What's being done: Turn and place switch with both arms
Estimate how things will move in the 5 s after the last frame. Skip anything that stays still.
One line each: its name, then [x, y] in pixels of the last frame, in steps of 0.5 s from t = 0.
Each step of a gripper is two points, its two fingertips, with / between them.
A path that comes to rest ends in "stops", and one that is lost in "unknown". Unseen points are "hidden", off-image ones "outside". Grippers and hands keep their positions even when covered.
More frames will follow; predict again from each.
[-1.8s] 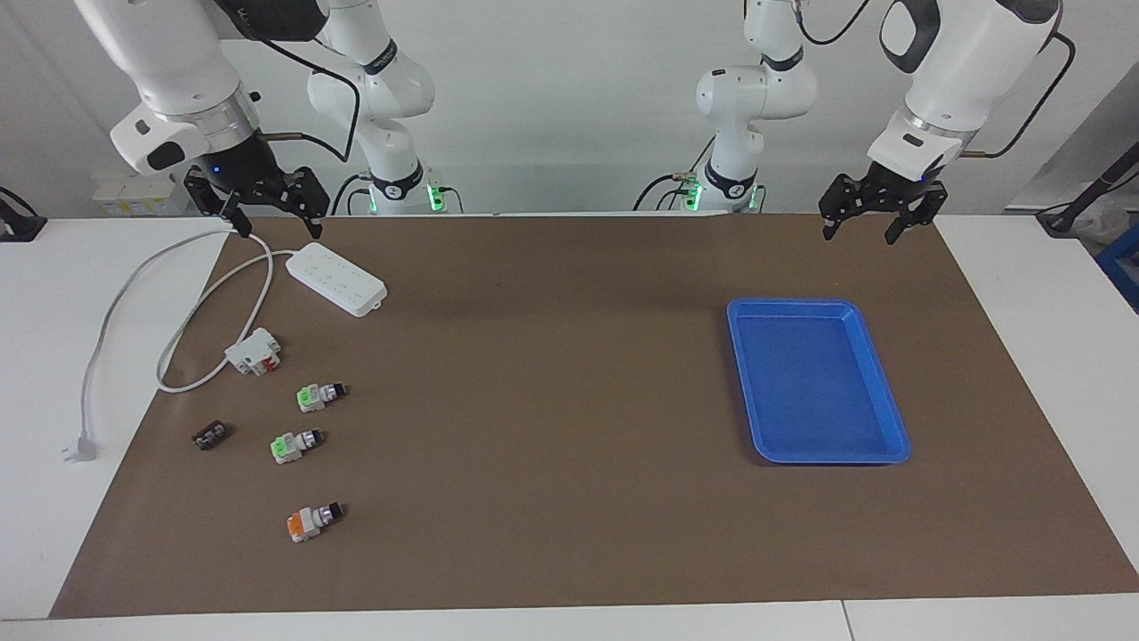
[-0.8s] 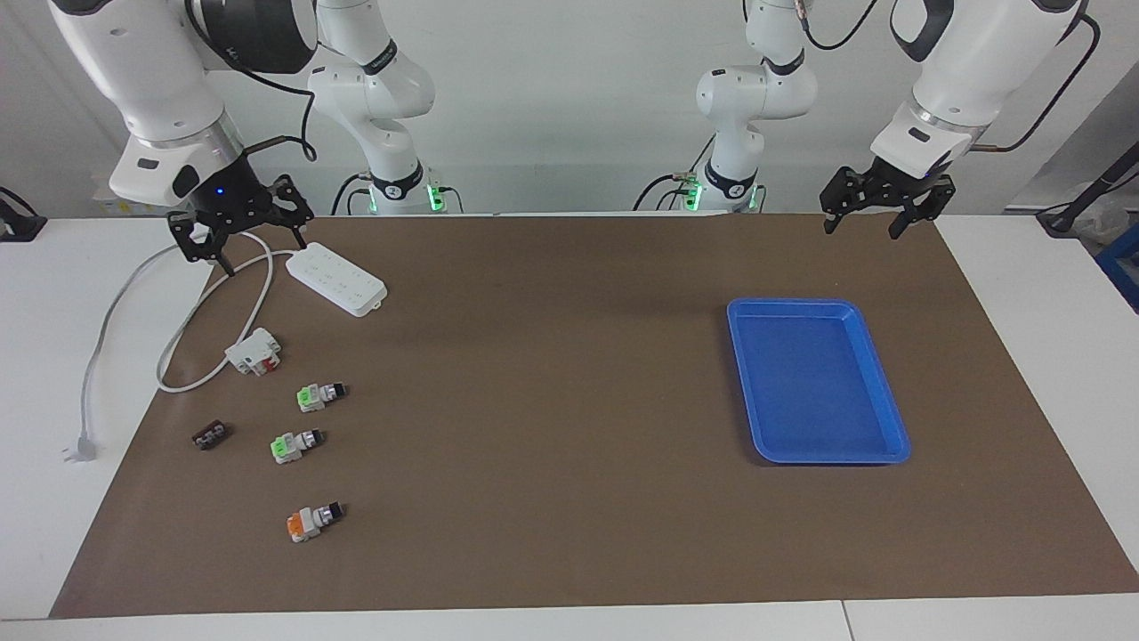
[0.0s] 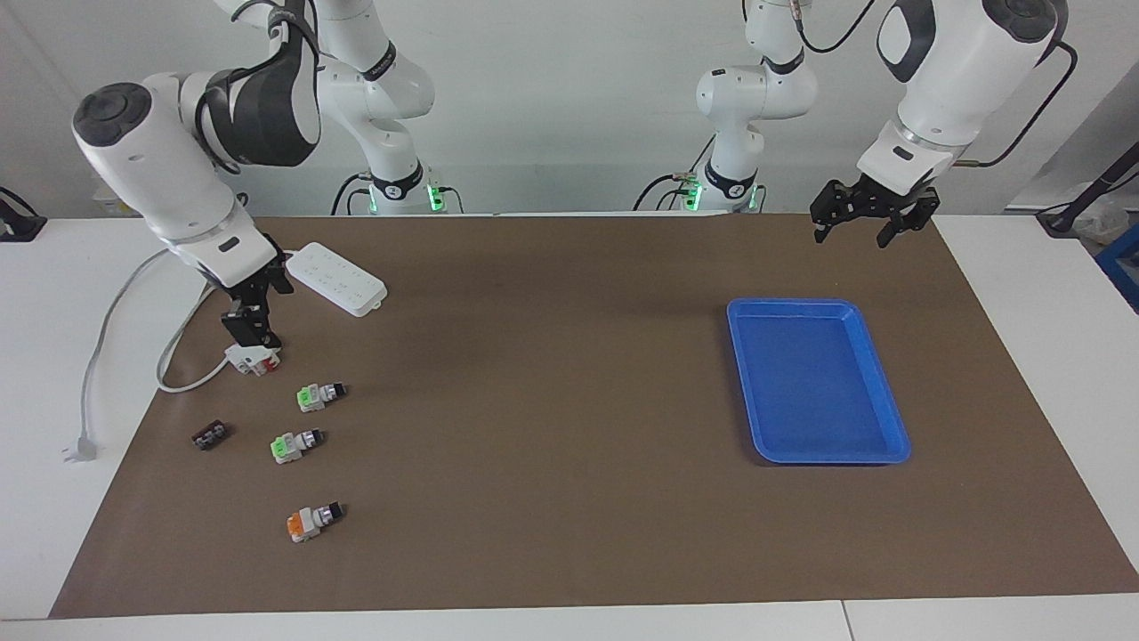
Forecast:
grey and green rotary switch with black knob: [319, 395] [319, 395] [319, 395] [320, 394] [322, 392] [343, 377] [404, 343] [488, 310] [545, 285] [575, 268] [574, 263]
robot's left gripper: [821, 238]/[880, 242] [817, 239]/[875, 242] [817, 239]/[874, 242] [815, 240]/[872, 244] [813, 241]/[870, 244] [796, 241]/[850, 247] [711, 243]/[753, 253] [644, 260]/[670, 267] [609, 269]/[628, 272] [596, 285]/[610, 282] [594, 278]/[604, 275]
robot's right gripper: [276, 346]/[286, 296] [294, 384]/[284, 339] [310, 401]/[299, 360] [320, 420]/[310, 381] [321, 412]/[316, 391] [332, 397]/[330, 378] [409, 361]/[406, 343] [495, 323]/[491, 305] [551, 306]/[548, 288] [575, 285]/[572, 267] [574, 281]/[573, 263]

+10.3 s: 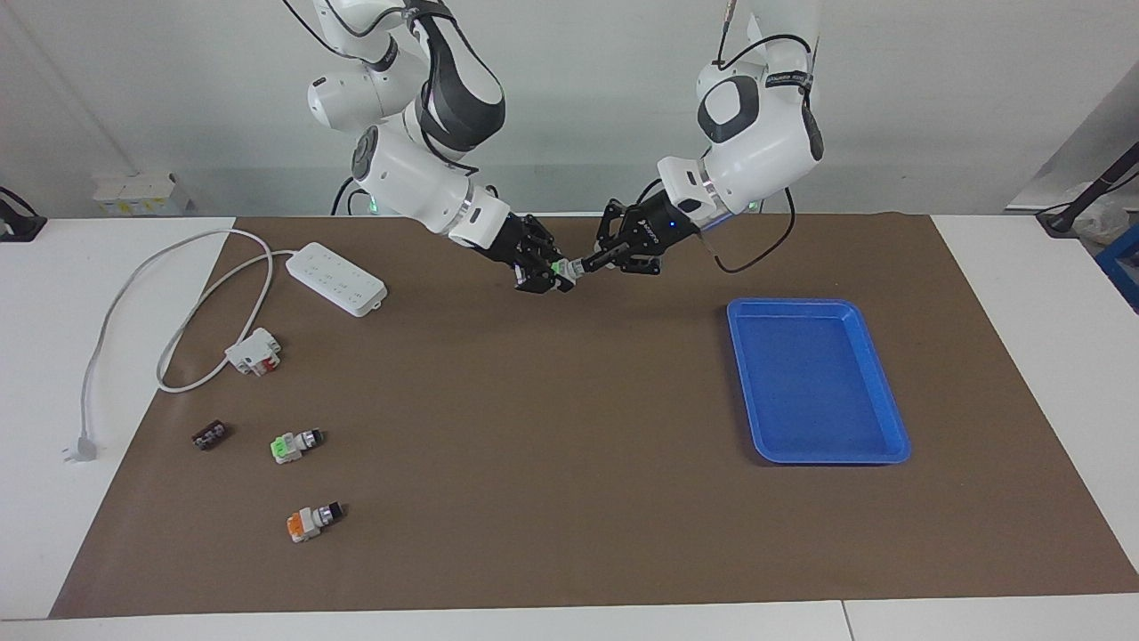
grey and green rotary switch with black knob: [569, 269] [571, 271] [596, 294] [679, 320] [791, 339] [821, 337] [800, 332] [787, 329] stops
robot's left gripper: [587, 263]/[590, 268] [587, 263]/[590, 268] [605, 283]/[609, 287] [693, 320]/[697, 323] [810, 333]/[815, 334] [841, 321]/[846, 322] [857, 291]/[884, 296] [854, 244]/[897, 250] [845, 214]/[907, 220] [844, 232]/[906, 237] [841, 233]/[903, 238]
robot's right gripper: [570, 288]/[569, 269] [570, 288]/[569, 269] [566, 289]/[565, 250] [519, 312]/[522, 272] [416, 327]/[432, 286] [300, 317]/[356, 278] [268, 299]/[340, 282] [288, 266]/[351, 266] [283, 249]/[345, 251] [269, 228]/[332, 232] [259, 238]/[324, 244]

